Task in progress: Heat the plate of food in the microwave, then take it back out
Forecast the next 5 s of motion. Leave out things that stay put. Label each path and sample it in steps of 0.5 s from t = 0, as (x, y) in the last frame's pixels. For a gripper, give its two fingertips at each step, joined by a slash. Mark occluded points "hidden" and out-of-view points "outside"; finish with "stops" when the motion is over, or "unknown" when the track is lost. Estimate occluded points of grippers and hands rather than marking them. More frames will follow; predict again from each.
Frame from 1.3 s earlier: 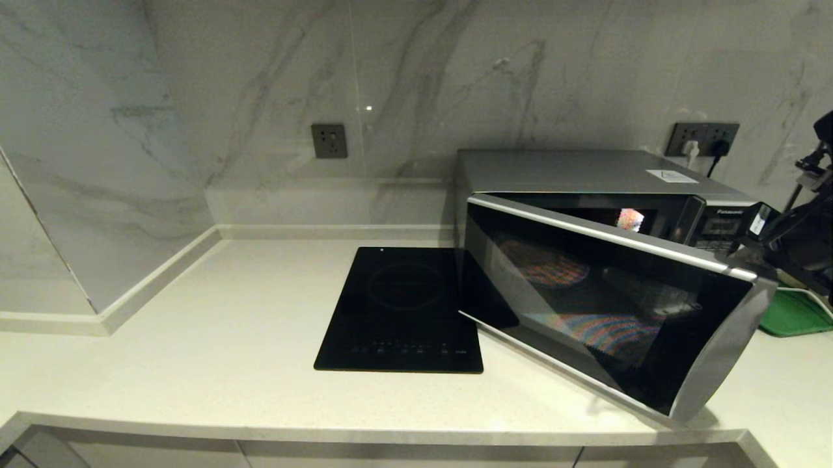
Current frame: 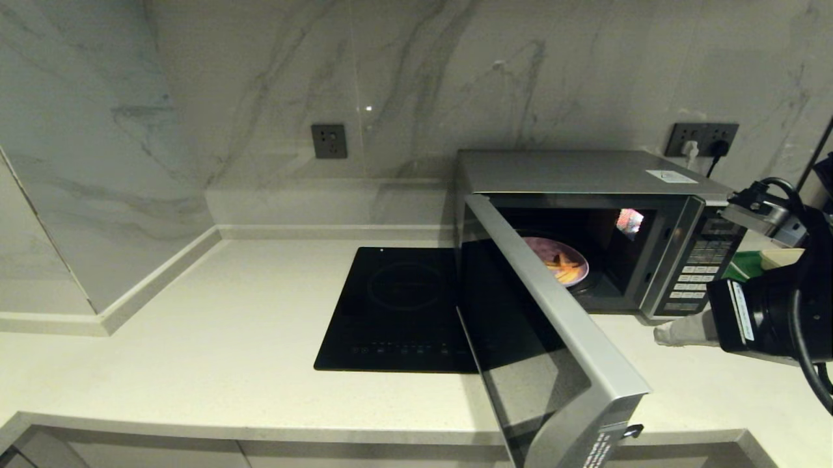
microwave door: (536, 335) (514, 336) (492, 337) (475, 338) (480, 338) stops
robot's right gripper: (661, 332)/(663, 332) (628, 317)/(630, 317) (534, 320)/(535, 320) (512, 336)/(514, 336) (524, 330)/(525, 330) (568, 288)/(569, 289) (598, 266)/(601, 268) (578, 258)/(606, 281) (571, 265)/(608, 292) (567, 275)/(607, 303) (569, 281)/(609, 308)

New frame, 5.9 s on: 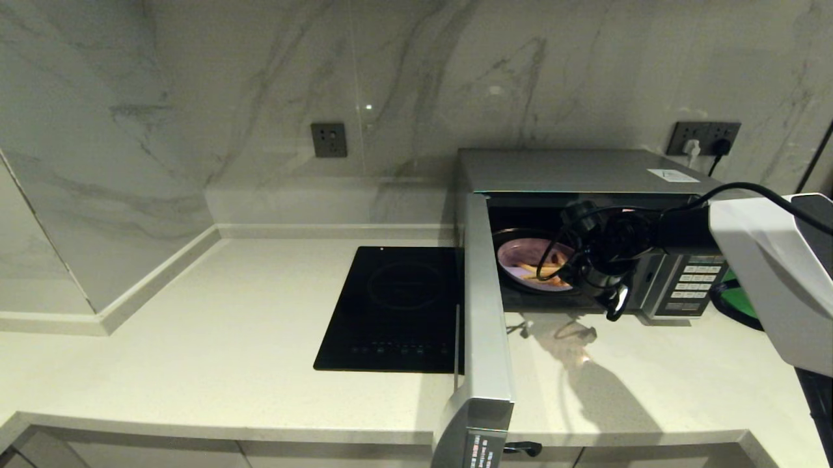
purple plate of fries: (544, 264) (548, 265) (544, 273) (544, 272) (547, 270) (556, 266) (560, 262) (566, 262) (590, 270) (629, 287) (725, 337)
robot's right gripper: (571, 280)/(611, 308) (576, 284)/(606, 306) (590, 294)/(591, 295) (590, 291)/(591, 292) (596, 283)/(597, 284) (606, 279)/(607, 279) (608, 271)/(609, 272) (614, 272)/(615, 273) (633, 286)/(634, 288) (689, 310)/(690, 312) (804, 372)/(806, 374)

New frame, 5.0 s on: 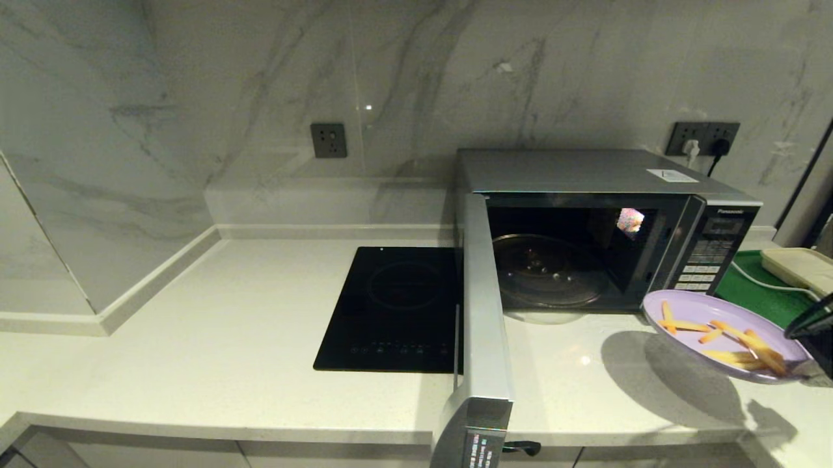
purple plate of fries: (725, 337) (799, 361) (813, 373) (823, 384) stops
robot's right gripper: (804, 372)/(806, 374) outside outside outside outside outside outside outside (823, 326)/(825, 327) (685, 251)/(687, 252) (539, 233)/(541, 233)

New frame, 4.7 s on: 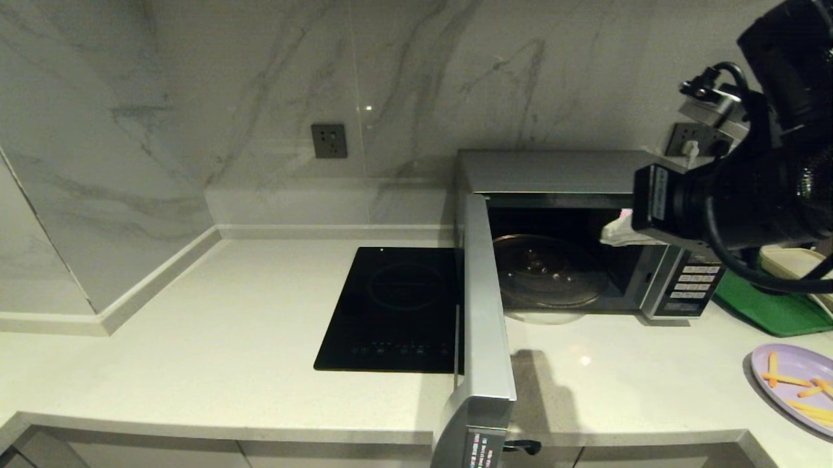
microwave door: (482, 338) (482, 338) (482, 338) (492, 338) (537, 336) (582, 312) (590, 279) (582, 264) (581, 263) stops
robot's right gripper: (609, 234)/(611, 235) (496, 255)/(498, 256) (452, 315)/(454, 315) (427, 354)/(429, 354) (508, 337)/(510, 337) (629, 265)/(632, 265) (684, 243)/(686, 244) (699, 233)/(700, 234) (697, 234)/(699, 235) (686, 227)/(687, 228) (676, 222)/(677, 222)

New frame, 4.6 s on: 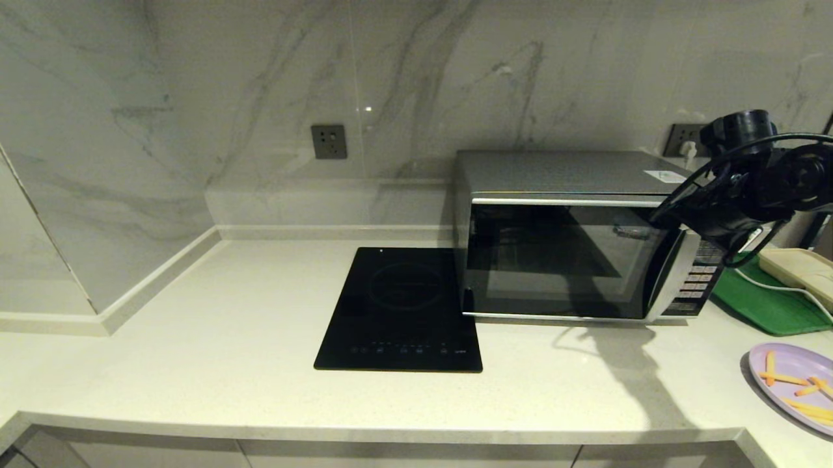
robot's right gripper: (684, 226)/(685, 227) (676, 221)/(678, 222) (708, 218)/(710, 219) outside outside outside outside outside outside stops

